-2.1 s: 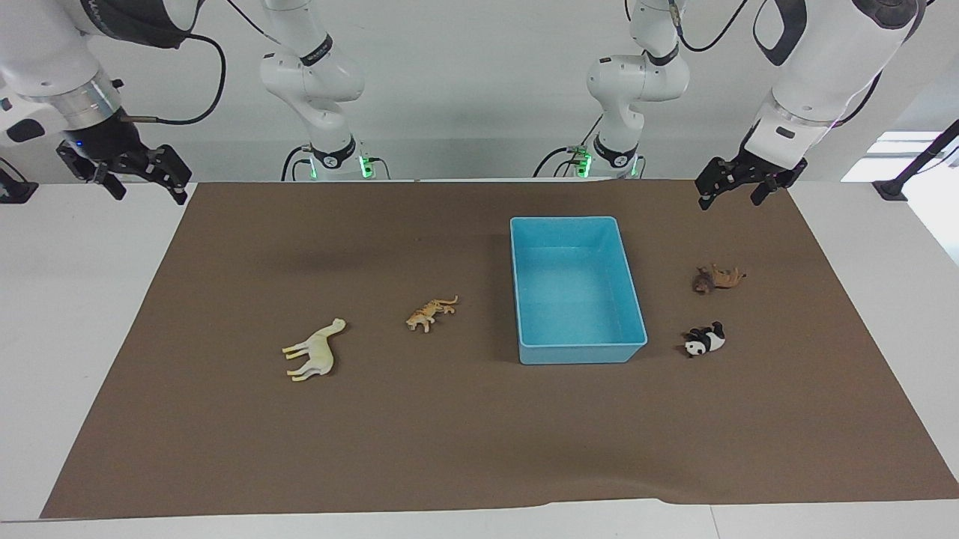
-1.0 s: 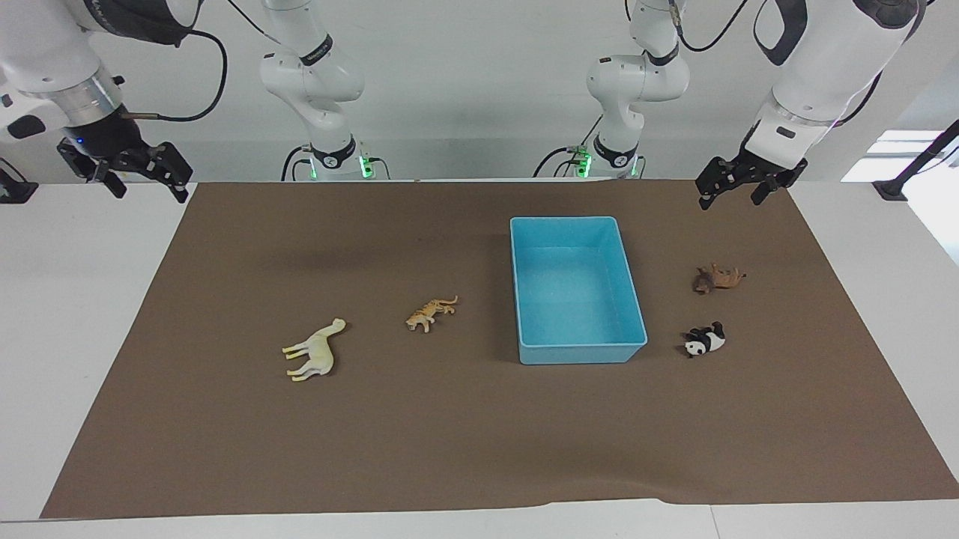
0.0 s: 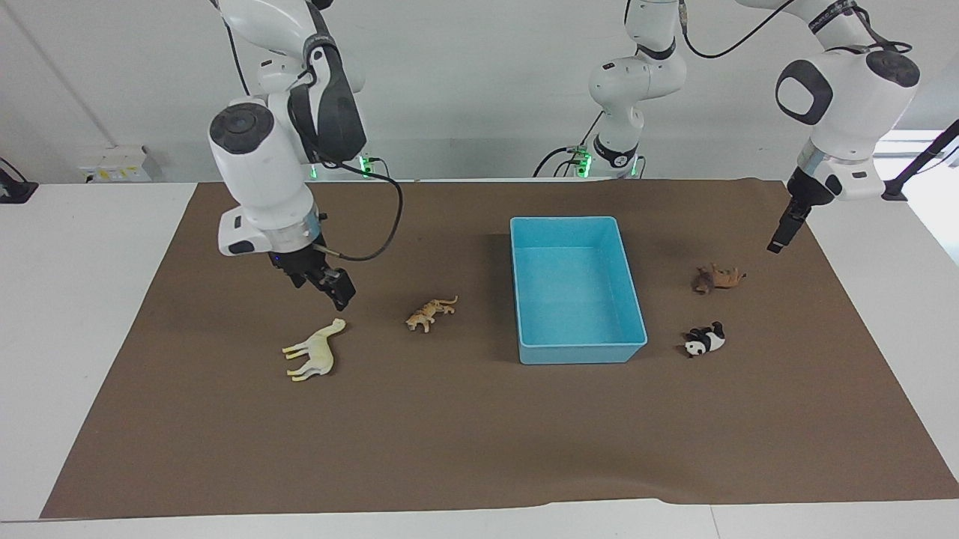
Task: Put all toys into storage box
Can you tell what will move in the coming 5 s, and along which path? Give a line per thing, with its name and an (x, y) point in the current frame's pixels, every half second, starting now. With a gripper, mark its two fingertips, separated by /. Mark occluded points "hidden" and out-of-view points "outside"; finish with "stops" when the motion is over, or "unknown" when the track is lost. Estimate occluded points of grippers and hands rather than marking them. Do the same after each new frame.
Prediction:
orange toy tiger: (430, 313) (430, 313) (430, 313) (430, 313) (430, 314) (430, 315) (432, 317) (426, 314) (398, 311) (377, 293) (468, 272)
brown toy lion: (718, 279) (718, 279) (718, 279) (718, 279) (718, 280) (718, 283) (725, 281) (726, 271) (653, 273) (571, 303) (571, 305)
robot's left gripper: (776, 249)/(789, 223) (749, 274)/(749, 244) (736, 288)/(733, 259) (733, 295)/(728, 267) (732, 297)/(725, 270) (730, 296)/(726, 280) (735, 295)/(732, 285) (743, 283)/(741, 271) (620, 279)/(622, 268) (631, 285)/(635, 253) (731, 311)/(717, 279)
robot's right gripper: (303, 287)/(342, 309) (380, 301)/(410, 328) (423, 315)/(451, 342) (417, 313)/(444, 339) (417, 313)/(442, 340) (419, 316)/(437, 336) (429, 320)/(436, 328) (420, 319)/(428, 327) (365, 313)/(374, 322) (355, 306)/(366, 314) (471, 273)/(483, 280)

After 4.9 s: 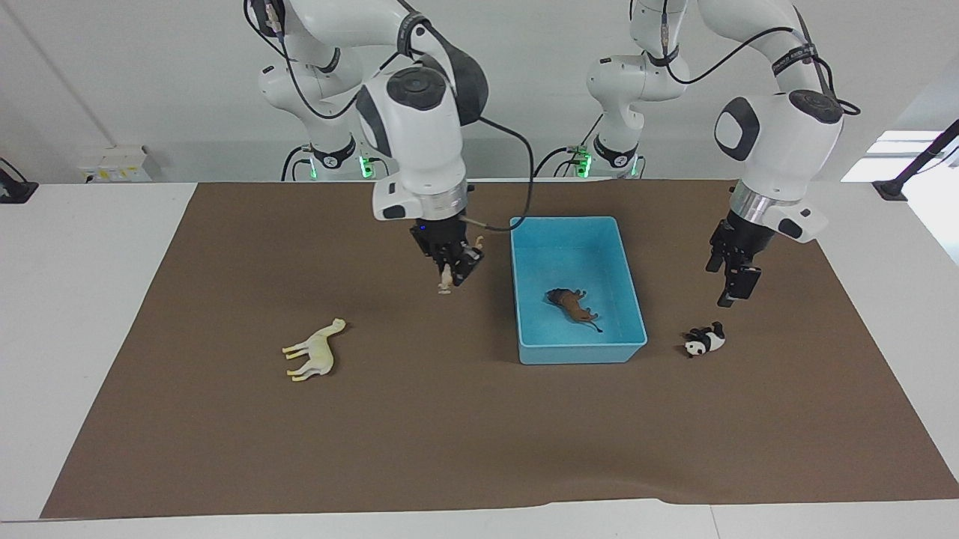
cream toy horse: (316, 350) (316, 350) (316, 350) (316, 350) (316, 350) (316, 350) (316, 350) (316, 351) (312, 354) (403, 324) (517, 300)
orange toy tiger: (453, 269) (537, 284) (558, 310) (554, 322) stops
black and white toy panda: (704, 340) (704, 340) (704, 340) (704, 340) (705, 342) (690, 331) (647, 298) (606, 283) (602, 299) stops
robot's left gripper: (726, 304)/(713, 272) (749, 339)/(729, 307) (734, 355)/(713, 322) (723, 361)/(703, 328) (716, 360)/(700, 334) (723, 357)/(712, 339) (642, 304)/(641, 284) (602, 295)/(605, 275) (640, 274)/(648, 242) (675, 237)/(707, 215) (697, 207)/(742, 193)
robot's right gripper: (449, 276)/(461, 283) (546, 297)/(558, 303) (540, 288)/(571, 306) (426, 292)/(470, 314) (328, 343)/(377, 344) (288, 358)/(335, 350) (296, 359)/(340, 349) (299, 362)/(334, 353) (304, 362)/(324, 357) (372, 324)/(395, 322) (509, 300)/(531, 303)

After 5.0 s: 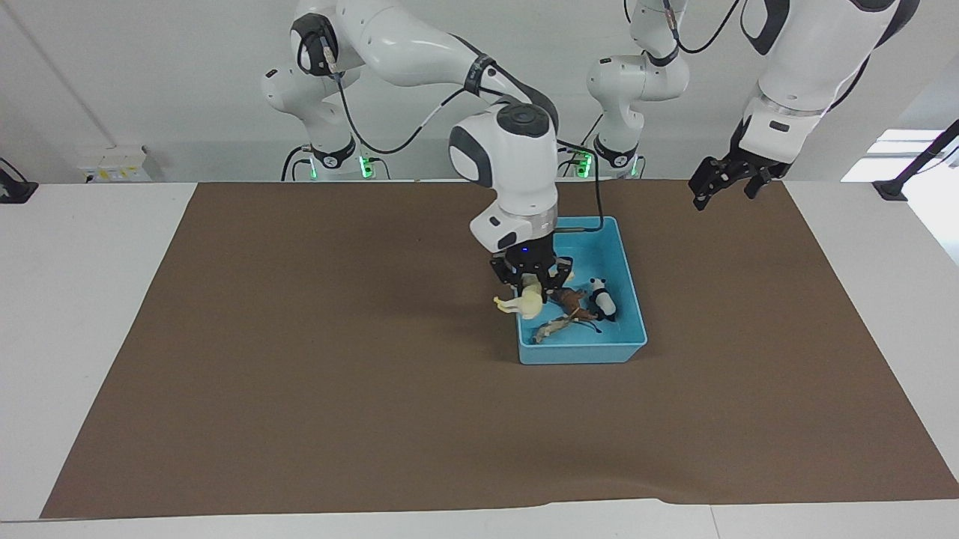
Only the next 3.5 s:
cream toy horse: (529, 298) (570, 288) (562, 308) stops
robot's left gripper: (701, 206)/(747, 193) (709, 206)/(757, 198) (706, 206)/(754, 198) (707, 205)/(755, 197) (700, 204)/(750, 199) (692, 208)/(743, 208) (692, 207)/(743, 208) (683, 208)/(735, 210)
robot's right gripper: (519, 299)/(541, 301) (561, 282)/(588, 288) (526, 280)/(572, 291) (362, 312)/(417, 317) (204, 313)/(262, 317) (149, 217)/(206, 217) (153, 193)/(204, 195) (132, 202)/(187, 207)

